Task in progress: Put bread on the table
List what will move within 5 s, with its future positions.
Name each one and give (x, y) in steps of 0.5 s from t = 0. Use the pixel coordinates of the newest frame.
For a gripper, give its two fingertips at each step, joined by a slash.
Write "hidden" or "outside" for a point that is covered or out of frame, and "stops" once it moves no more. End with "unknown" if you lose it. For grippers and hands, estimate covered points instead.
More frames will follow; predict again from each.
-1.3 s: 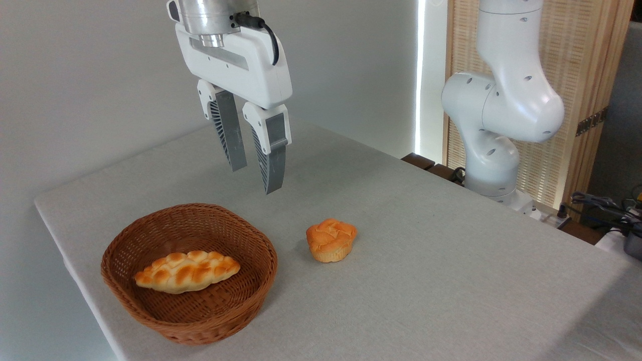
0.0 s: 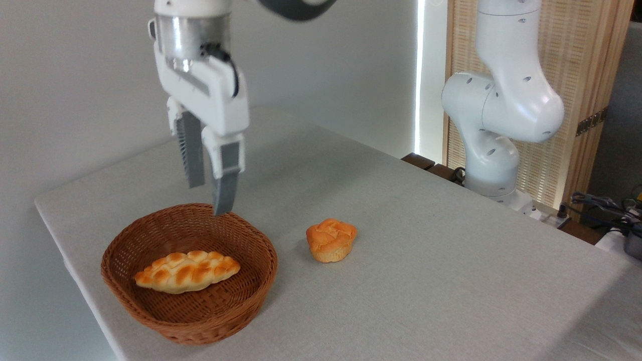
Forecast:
long braided bread loaf: (187, 272) (187, 272) (186, 273) (185, 273) (185, 274) (185, 274) (186, 270) (188, 254) (219, 214) (287, 171) (293, 191)
robot gripper: (197, 186)/(223, 213) (188, 223)/(212, 251) (184, 246)/(203, 273) (184, 254)/(200, 280) (185, 257)/(199, 281) (186, 260)/(198, 278) (188, 258)/(199, 272) (190, 241)/(201, 255) (219, 201)/(231, 214) (282, 160)/(295, 169) (283, 175)/(300, 187)

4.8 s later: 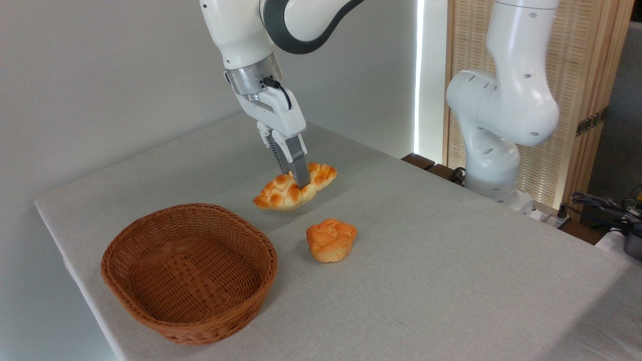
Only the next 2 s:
robot gripper: (290, 176)/(303, 186) (273, 172)/(295, 190) (234, 155)/(259, 172) (229, 164)/(260, 187) (237, 167)/(275, 189)

